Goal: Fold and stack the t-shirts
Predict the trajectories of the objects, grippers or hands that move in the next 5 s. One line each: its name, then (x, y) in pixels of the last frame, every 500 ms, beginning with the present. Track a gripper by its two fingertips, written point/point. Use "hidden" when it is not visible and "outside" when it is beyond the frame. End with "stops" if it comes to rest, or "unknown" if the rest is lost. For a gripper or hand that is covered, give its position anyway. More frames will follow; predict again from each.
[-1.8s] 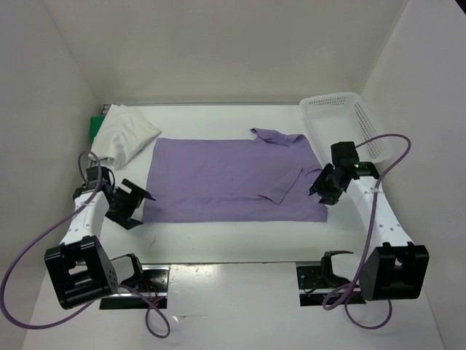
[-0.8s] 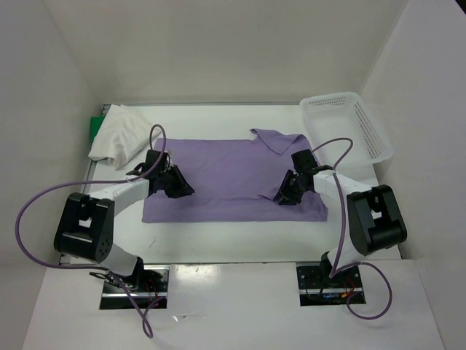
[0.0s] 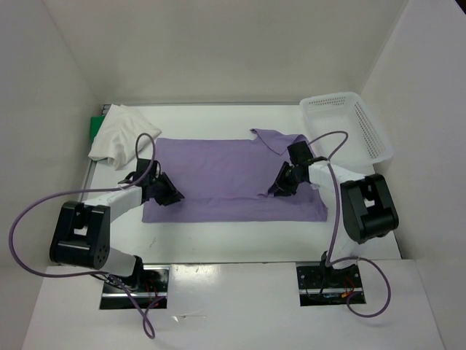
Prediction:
robot's left gripper: (180, 198)/(183, 196) (172, 179)/(174, 177) (173, 190)/(175, 187) (174, 193)/(176, 191) (168, 181)/(171, 178) (145, 146)/(151, 140) (153, 137)/(161, 132) (152, 141)/(158, 137) (161, 140)/(161, 140) (158, 134)/(158, 134) (158, 138)/(158, 138)
robot's right gripper: (270, 191)/(274, 194) (261, 155)/(265, 158) (278, 197)/(278, 197) (272, 196)/(272, 196) (258, 159)/(258, 159) (275, 151)/(275, 151) (275, 155)/(275, 156) (278, 155)/(281, 157) (277, 151)/(283, 156) stops

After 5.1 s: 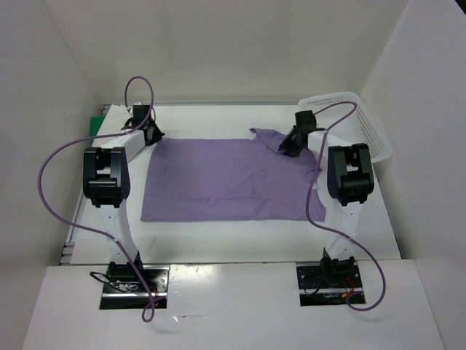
purple t-shirt: (233, 179) (233, 179) (233, 179) (232, 182) (228, 193) stops
robot's left gripper: (159, 138)/(159, 138) (159, 139)/(159, 139) (158, 139)/(158, 139) (144, 145)/(144, 145) (134, 168)/(134, 168) (123, 189)/(132, 179) (173, 174)/(179, 170) (180, 186)/(187, 182) (180, 186)/(187, 182) (180, 187)/(187, 183) (175, 178)/(181, 173)
robot's right gripper: (279, 150)/(283, 153) (280, 152)/(280, 152) (283, 148)/(283, 148) (313, 161)/(313, 161) (312, 184)/(312, 184) (316, 186)/(319, 189) (269, 198)/(270, 198) (267, 199)/(271, 199) (270, 198)/(271, 198) (268, 196)/(268, 196) (260, 203)/(260, 203)

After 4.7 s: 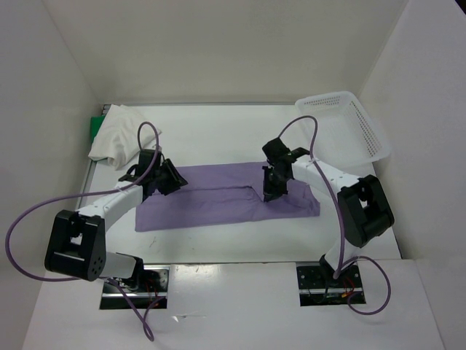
purple t-shirt: (228, 194) (228, 194) (227, 194) (227, 194) (229, 194) (229, 194) (214, 177) (202, 163) (202, 163) (205, 166) (219, 172)
robot's left gripper: (180, 186)/(187, 182) (172, 172)/(179, 167) (189, 179)/(195, 175) (162, 179)/(167, 173) (152, 177)/(155, 170) (188, 157)/(188, 157) (192, 174)/(192, 174) (197, 175)/(197, 175) (178, 170)/(182, 168) (176, 180)/(183, 175) (183, 187)/(194, 182)
robot's right gripper: (265, 200)/(265, 200) (255, 202)/(263, 204) (280, 172)/(280, 172) (304, 165)/(304, 165) (308, 158)/(309, 158) (281, 181)/(281, 181) (258, 155)/(258, 155) (234, 116)/(239, 118) (204, 202)/(215, 205) (195, 194)/(195, 194) (251, 198)/(257, 201)

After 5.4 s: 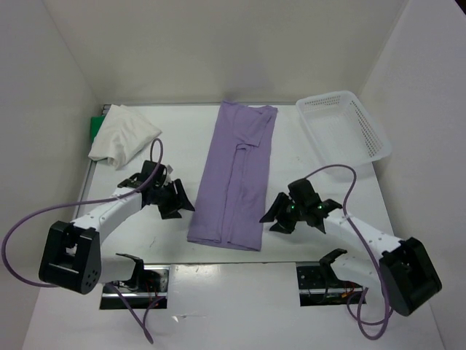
purple t-shirt: (235, 177) (235, 177) (236, 178) (237, 176) (239, 164) (241, 156) (242, 155) (242, 155) (237, 168) (232, 180) (227, 182)
robot's left gripper: (182, 215)/(194, 209) (183, 234)/(190, 230) (191, 235)/(191, 235) (191, 240)/(191, 240) (195, 183)/(195, 183) (207, 151)/(207, 151) (203, 155)/(206, 153) (208, 183)/(211, 181) (192, 217)/(194, 215) (200, 210)/(203, 208) (205, 229)/(208, 228)
robot's right gripper: (260, 221)/(269, 228) (259, 239)/(266, 245) (256, 244)/(260, 247) (256, 251)/(256, 251) (269, 194)/(269, 194) (275, 162)/(275, 162) (275, 158)/(279, 161) (248, 185)/(248, 185) (245, 215)/(245, 215) (229, 188)/(229, 188) (224, 191)/(224, 191)

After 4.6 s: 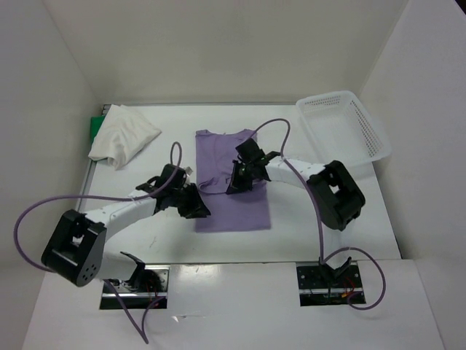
purple t-shirt: (231, 182) (226, 181) (224, 181) (224, 181) (224, 183) (225, 188) (227, 177) (226, 165) (225, 164) (226, 165) (229, 168)
robot's left gripper: (206, 215)/(209, 213) (205, 229)/(208, 228) (197, 218)/(202, 216) (188, 237)/(195, 232) (192, 233)/(197, 228) (194, 231)/(194, 231) (192, 177)/(192, 177) (193, 146)/(193, 146) (195, 142)/(200, 138) (199, 191)/(204, 187) (198, 172)/(205, 167)
robot's right gripper: (227, 193)/(227, 193) (223, 181)/(223, 181) (230, 162)/(230, 162) (260, 209)/(267, 213) (263, 221)/(266, 222) (260, 228)/(260, 228) (264, 175)/(264, 175) (255, 142)/(255, 142) (255, 143)/(256, 143) (247, 179)/(247, 179) (245, 163)/(245, 163)

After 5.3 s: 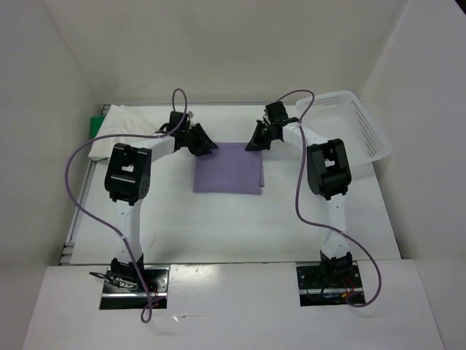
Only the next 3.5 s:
purple t-shirt: (229, 168) (230, 165) (231, 164) (236, 152) (207, 144) (166, 139) (126, 135) (116, 136)
robot's left gripper: (211, 151)/(216, 146) (192, 147)/(201, 136) (199, 160)/(211, 152) (229, 153)/(229, 153) (147, 98)/(147, 98) (106, 164)/(110, 142) (110, 144)/(117, 124) (190, 175)/(204, 164)
robot's right gripper: (246, 149)/(246, 149) (250, 147)/(252, 148) (254, 134)/(262, 139) (271, 154)/(279, 160) (270, 166)/(277, 172) (264, 171)/(272, 177) (260, 178)/(275, 189) (247, 186)/(264, 196)

